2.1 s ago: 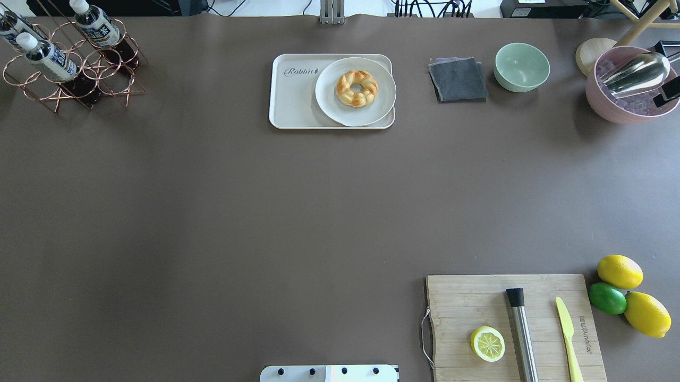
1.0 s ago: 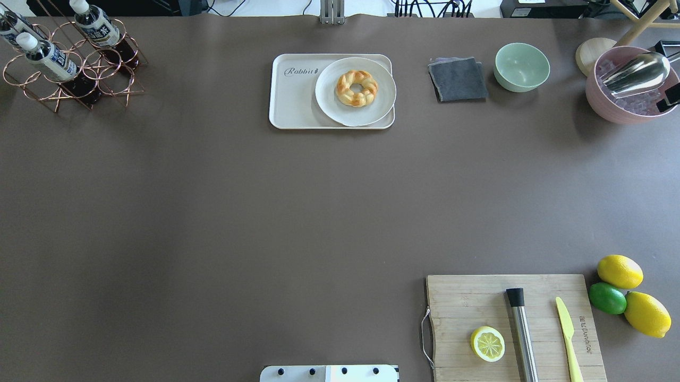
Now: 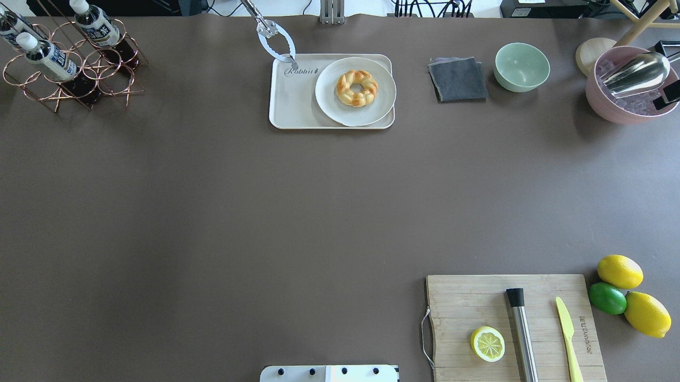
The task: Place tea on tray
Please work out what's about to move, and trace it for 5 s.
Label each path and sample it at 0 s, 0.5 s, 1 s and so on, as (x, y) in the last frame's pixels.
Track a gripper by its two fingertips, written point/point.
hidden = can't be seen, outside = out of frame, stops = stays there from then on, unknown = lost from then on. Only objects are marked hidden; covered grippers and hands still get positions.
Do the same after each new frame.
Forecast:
white round plate: (356, 91) (356, 91) (356, 91) (346, 87) (332, 84) (332, 84) (351, 85) stops
braided ring donut: (356, 88) (356, 88) (356, 88) (347, 84) (333, 81) (330, 80) (350, 82) stops
metal reacher tool with white claw: (270, 32) (308, 28) (290, 58) (280, 57) (270, 57) (273, 60) (291, 60) hidden hidden hidden hidden
robot's left gripper: outside outside outside outside outside outside outside/(15, 71) outside/(28, 53) outside/(34, 49) (3, 49)/(39, 49) (5, 47)/(40, 47)

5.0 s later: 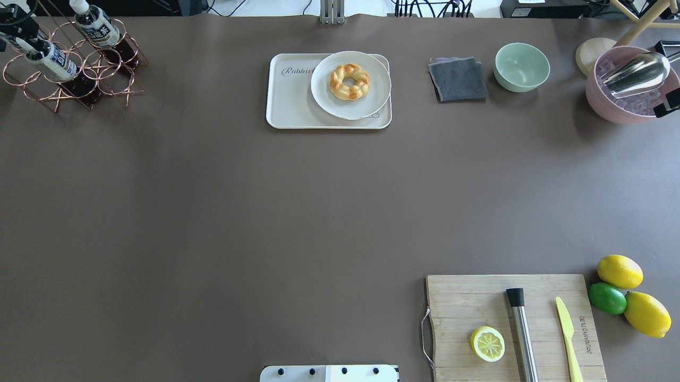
tea bottle with white cap: (61, 70) (61, 70) (61, 70) (59, 68) (54, 63) (48, 53) (36, 42) (54, 51) (125, 80) (214, 115) (283, 148)
tea bottle with white cap: (28, 40) (28, 40) (28, 40) (28, 40) (28, 40) (30, 45) (33, 53) (33, 53) (33, 53) hidden hidden
robot's left gripper: (5, 47)/(40, 47) (12, 44)/(41, 45) (12, 44)/(39, 45) (19, 41)/(34, 42) (4, 28)/(19, 27) outside outside outside (74, 49)/(95, 43) (184, 100)/(204, 91) (268, 127)/(284, 114)
robot's right gripper: (654, 114)/outside (656, 116)/outside (657, 118)/outside (657, 120)/outside (658, 120)/outside (658, 121)/outside (657, 121)/outside (649, 113)/outside (614, 103)/(651, 102) (582, 87)/(621, 91) (574, 90)/(614, 93)

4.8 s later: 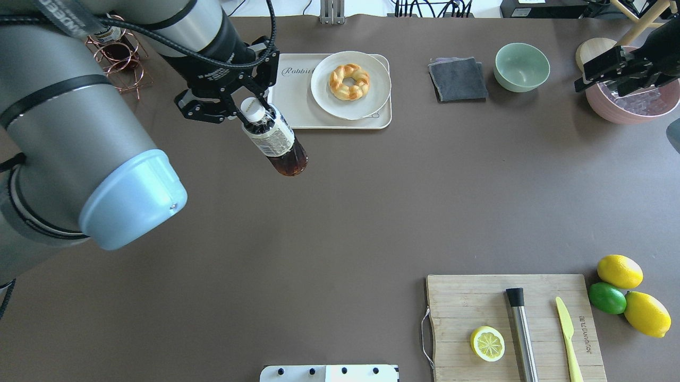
tea bottle with white cap: (276, 139) (298, 170) (320, 201) (327, 210) stops
robot's left gripper: (246, 118)/(263, 106) (299, 164)/(314, 152) (313, 194)/(327, 182) (315, 197)/(329, 186) (314, 197)/(328, 187) (312, 199)/(326, 189) (305, 204)/(335, 182) (295, 197)/(333, 171) (221, 159)/(265, 143) (110, 104)/(157, 104) (6, 70)/(52, 80)
robot's right gripper: (575, 89)/(615, 92) (569, 94)/(609, 97) (564, 99)/(604, 102) (564, 99)/(604, 102) (566, 100)/(607, 103) (567, 100)/(607, 103) (564, 96)/(604, 100) (531, 84)/(572, 89) (445, 88)/(488, 104) (359, 135)/(406, 155) (318, 194)/(366, 212)

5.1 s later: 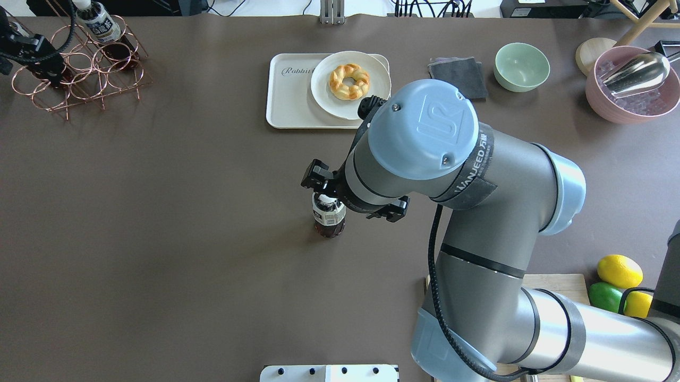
tea bottle with white cap: (329, 211) (329, 211) (329, 211) (329, 211) (329, 211) (329, 211) (329, 211) (332, 205) (333, 180) (328, 133) (301, 79)
robot's left gripper: outside/(38, 81) outside outside outside outside outside outside outside outside outside outside
robot's right gripper: (314, 200)/(361, 218) (312, 201)/(357, 213) (300, 192)/(343, 194) (305, 186)/(339, 186) (314, 185)/(346, 185) (310, 196)/(340, 196) (316, 189)/(341, 189) (316, 192)/(339, 191) (327, 160)/(345, 161) (317, 103)/(335, 104) (281, 45)/(298, 47)

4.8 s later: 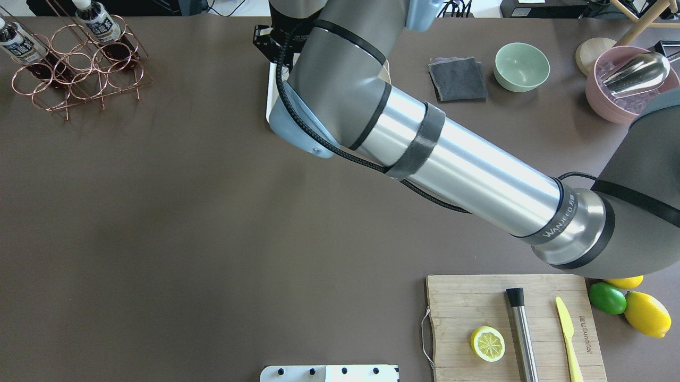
tea bottle with white cap: (305, 87) (293, 62) (295, 60) (288, 60) (285, 63) (281, 64) stops
robot's right gripper: (284, 57)/(301, 59) (283, 29)/(299, 32) (282, 34)/(297, 37) (276, 31)/(292, 34) (275, 34)/(290, 37) (261, 28)/(297, 34) (250, 0)/(296, 8) outside outside (608, 20)/(650, 5) outside

